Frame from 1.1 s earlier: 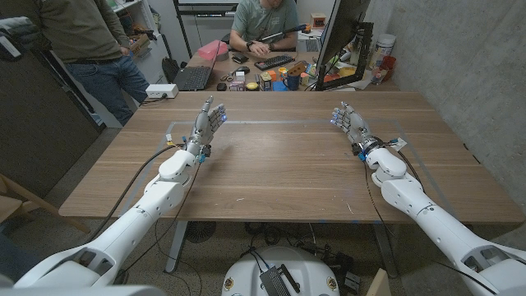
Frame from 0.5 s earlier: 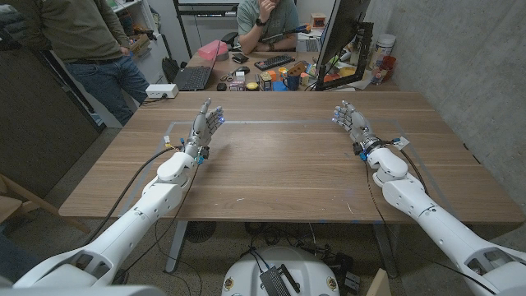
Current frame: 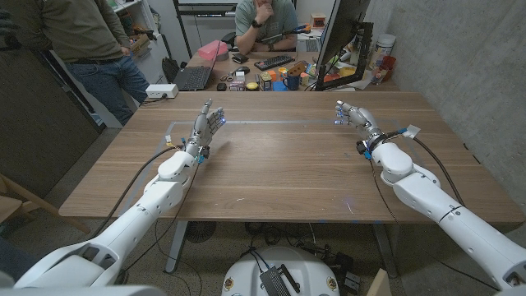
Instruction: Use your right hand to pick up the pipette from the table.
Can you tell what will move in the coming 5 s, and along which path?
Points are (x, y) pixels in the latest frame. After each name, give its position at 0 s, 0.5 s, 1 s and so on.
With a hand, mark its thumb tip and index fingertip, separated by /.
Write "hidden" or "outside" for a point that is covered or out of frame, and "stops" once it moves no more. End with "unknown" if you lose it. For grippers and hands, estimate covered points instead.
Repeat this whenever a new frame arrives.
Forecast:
left robot hand: (211, 99)/(222, 109) (214, 98)/(225, 107) (216, 97)/(227, 106) (217, 97)/(229, 107) (219, 97)/(231, 107) (220, 97)/(233, 107) (221, 98)/(233, 108) (222, 99)/(234, 109) (224, 99)/(235, 109) stops
right robot hand: (338, 102)/(337, 109) (331, 110)/(340, 118) (331, 116)/(344, 123) (334, 119)/(349, 126) (340, 121)/(355, 128) (346, 123)/(361, 129) (348, 126)/(365, 131) (352, 129)/(370, 132) (356, 132)/(375, 135) (358, 133)/(377, 136) (362, 136)/(381, 138)
gloved human hand: (4, 44)/(18, 30) (2, 39)/(10, 24) outside (2, 40)/(12, 23) (2, 42)/(18, 21) (2, 44)/(26, 19) (8, 53)/(41, 23) (19, 58)/(53, 30) (25, 59)/(60, 32) (36, 64)/(71, 38) (44, 68)/(79, 45)
seated person's left hand (as seen): (266, 6)/(271, 7) (262, 4)/(268, 5) (258, 3)/(265, 3) stops

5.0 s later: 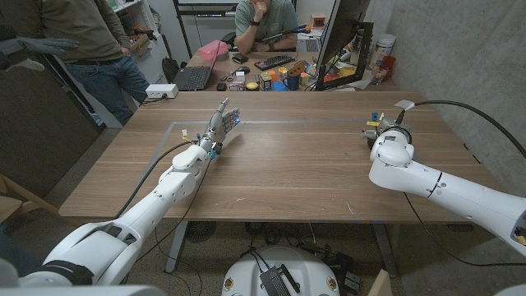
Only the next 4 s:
pipette: (375, 145) (375, 145) (375, 145) (375, 145) (376, 144) (377, 144) (382, 131) (388, 110) hidden
right robot hand: (362, 136)/(381, 138) (362, 140)/(381, 139) (360, 144)/(380, 141) (364, 146)/(378, 143) (367, 145)/(378, 142) (369, 144)/(378, 142) (372, 130)/(383, 129) (379, 108)/(390, 107) (382, 84)/(393, 82)
gloved human hand: (44, 68)/(79, 45) (47, 72)/(83, 51) (51, 76)/(87, 57) (58, 76)/(81, 66) (54, 71)/(70, 64) (46, 65)/(58, 60) (30, 48)/(43, 47) outside outside
seated person's left hand (as seen): (255, 3)/(263, 2) (255, 3)/(263, 2) (255, 3)/(263, 2) (255, 3)/(263, 2) (255, 3)/(263, 2) (255, 3)/(263, 2) (255, 3)/(263, 2) (255, 4)/(263, 2) (263, 17)/(268, 15)

